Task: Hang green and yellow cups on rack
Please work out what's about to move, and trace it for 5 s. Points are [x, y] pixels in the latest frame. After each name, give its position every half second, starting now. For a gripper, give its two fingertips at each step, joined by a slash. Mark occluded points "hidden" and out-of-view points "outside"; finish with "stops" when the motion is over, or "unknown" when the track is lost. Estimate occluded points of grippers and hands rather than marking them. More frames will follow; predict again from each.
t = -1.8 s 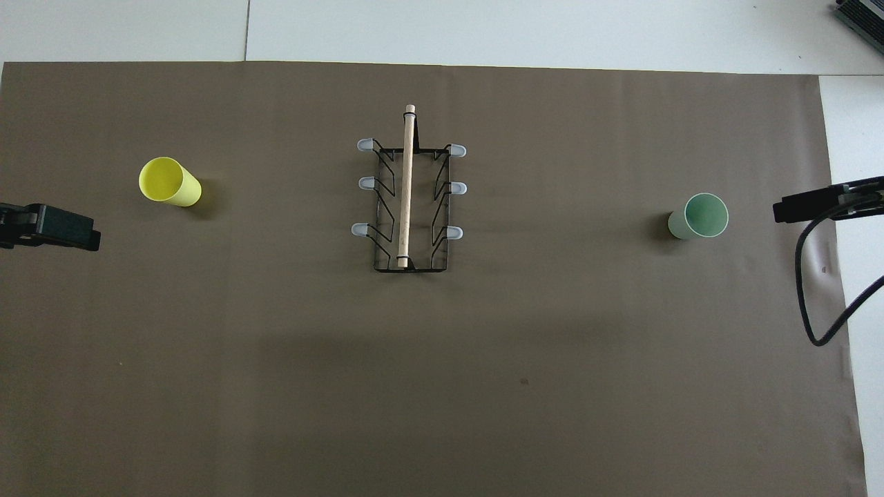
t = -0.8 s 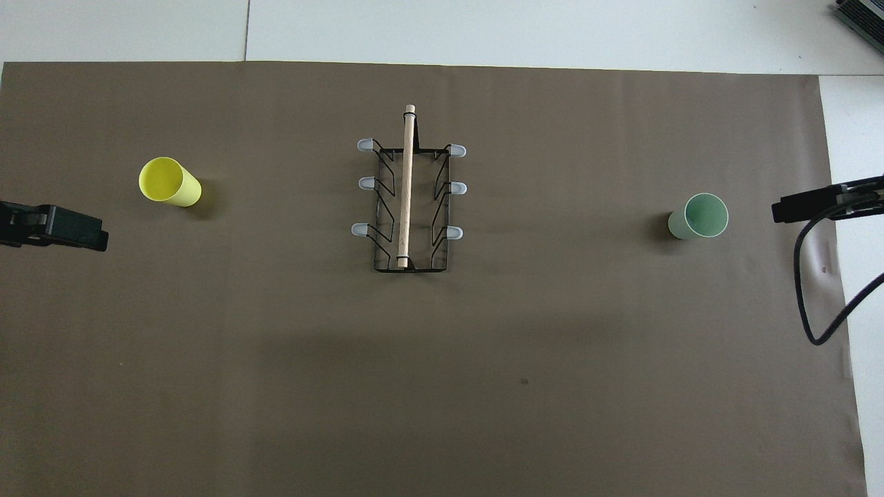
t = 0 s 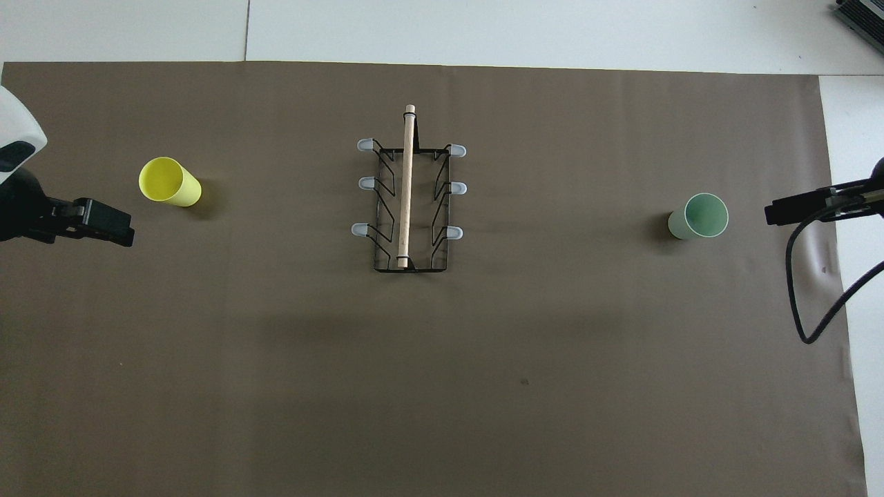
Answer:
green cup: [699, 217] [699, 217] [699, 217] [699, 217] [699, 217] [699, 217] [699, 217] [701, 216] [711, 212] [717, 213] [710, 208]
robot's left gripper: [129, 235]/[56, 234] [132, 198]/[70, 217] [117, 183]/[82, 230] [91, 156]/[81, 210] [75, 156]/[87, 206] [97, 174]/[117, 216] [122, 185]/[145, 227] [140, 176]/[166, 216] [150, 167]/[177, 206] [156, 164]/[183, 203] [162, 162]/[190, 201]
robot's right gripper: [842, 203]/[770, 215] [804, 187]/[736, 220] [823, 158]/[796, 225] [754, 154]/[765, 219] [666, 168]/[696, 216] [632, 205]/[661, 247] [651, 209]/[674, 251] [673, 198]/[695, 241] [696, 190]/[718, 232] [704, 193]/[721, 221] [693, 187]/[710, 214]

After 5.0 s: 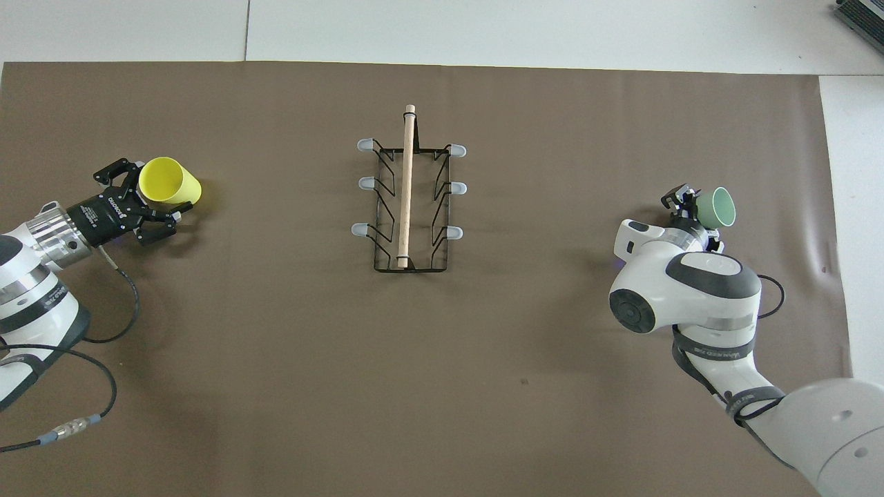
yellow cup: [170, 182] [170, 182] [170, 182] [146, 176] [123, 170] [100, 166] [79, 164] [46, 165] [15, 163] [3, 162] hidden
green cup: [710, 208] [718, 202] [720, 206] hidden hidden hidden [627, 194] [606, 194] [585, 180] [543, 169] [489, 183]
robot's left gripper: [161, 162]/[189, 201] [163, 162]/[192, 201] [172, 165]/[195, 195] [169, 163]/[190, 192] [138, 154]/[152, 190] [107, 145]/[110, 184] [94, 140]/[78, 176] [40, 140]/[10, 173] [17, 134]/outside outside outside
robot's right gripper: [694, 188]/[710, 215] [711, 180]/[726, 207] [708, 183]/[719, 211] [686, 175]/[694, 205] [678, 161]/[688, 195] [659, 166]/[662, 204] [626, 179]/[620, 217] [596, 183]/[585, 220] [575, 171]/[563, 208] [534, 151]/[516, 188] [469, 174]/[444, 203]

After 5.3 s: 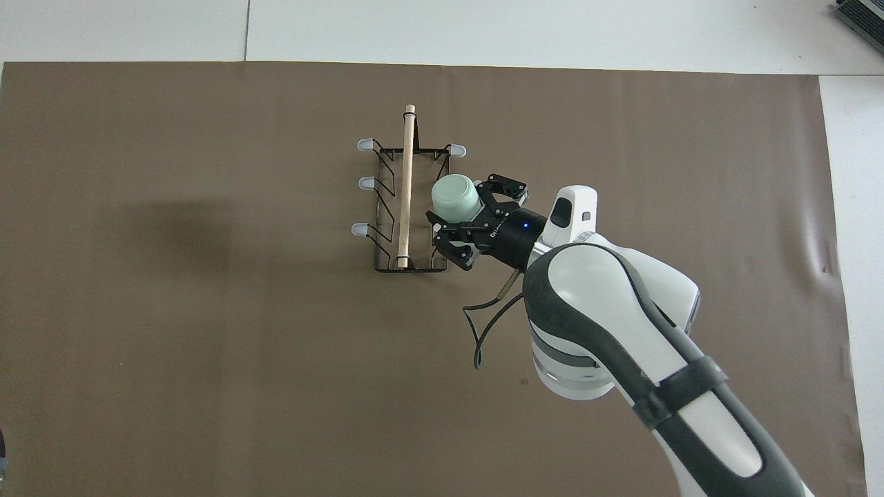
yellow cup: hidden hidden hidden [33, 131] [83, 140] [124, 157] [151, 168] [174, 182] [213, 196] [264, 202] [299, 214]
green cup: [456, 199] [449, 207] [451, 232] [452, 240] [447, 244] [445, 238] [446, 244] [446, 244] [446, 243] hidden [446, 243]
robot's left gripper: outside outside [10, 107]/outside [63, 118]/[32, 158] [107, 126]/[85, 170] [130, 146]/[108, 190] [160, 149]/[137, 193] [182, 165]/[159, 209] [217, 172]/[199, 216] [265, 180]/[248, 223] [304, 192]/[284, 234]
robot's right gripper: [455, 187]/[429, 215] [443, 202]/[418, 229] [449, 216]/[424, 242] [450, 226]/[426, 251] [464, 230]/[429, 265] [469, 235]/[433, 270] [485, 243]/[449, 276] [529, 218]/[495, 257] [578, 171]/[555, 217] [602, 155]/[597, 203] [643, 162]/[658, 206]

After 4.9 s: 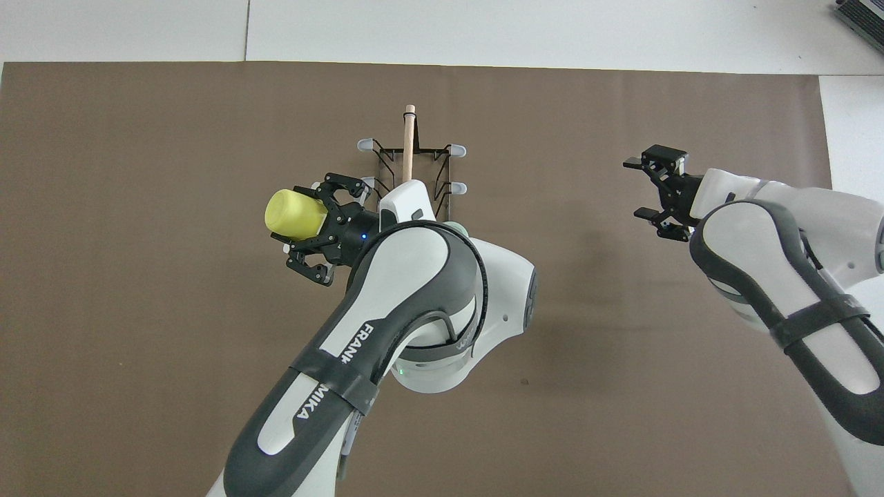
yellow cup: [296, 214] [313, 214] [325, 217] [338, 226] [348, 230] [359, 234] [363, 236] hidden [365, 239] stops
robot's left gripper: [300, 192]/[280, 234] [314, 191]/[293, 230] [325, 193]/[305, 231] [340, 204]/[319, 241] [350, 210]/[328, 247] [351, 212]/[330, 249] [357, 202]/[328, 254] [302, 161]/[280, 218] [223, 119]/[199, 181] [176, 100]/[146, 158] [147, 98]/[104, 145]
robot's right gripper: [633, 164]/[645, 209] [675, 155]/[692, 206] [697, 157]/[697, 218] [735, 193]/[701, 239] [751, 208]/[706, 240] [783, 203]/[726, 228] [768, 209]/[704, 218] [763, 212]/[698, 216] [776, 215]/[710, 218] stops

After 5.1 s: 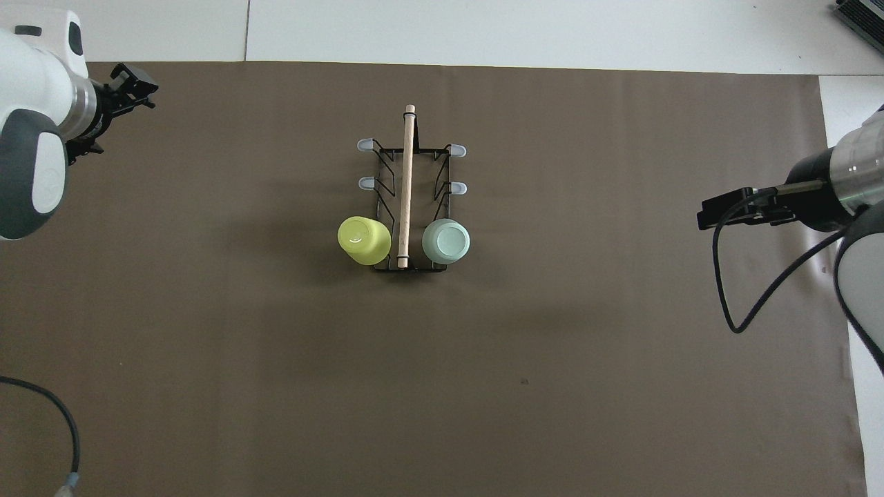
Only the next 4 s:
robot's left gripper: [144, 102]/[97, 144] [145, 142]/[81, 158] [122, 221]/[43, 227] [111, 248]/[30, 254] [97, 254]/[16, 255] [90, 261]/[11, 257] [86, 258]/[7, 256] [92, 254]/[15, 251] [93, 247]/[15, 243]
robot's right gripper: [770, 217]/[703, 221] [774, 220]/[708, 223] [775, 219]/[708, 222] [773, 218]/[707, 222] [786, 215]/[717, 220] stops

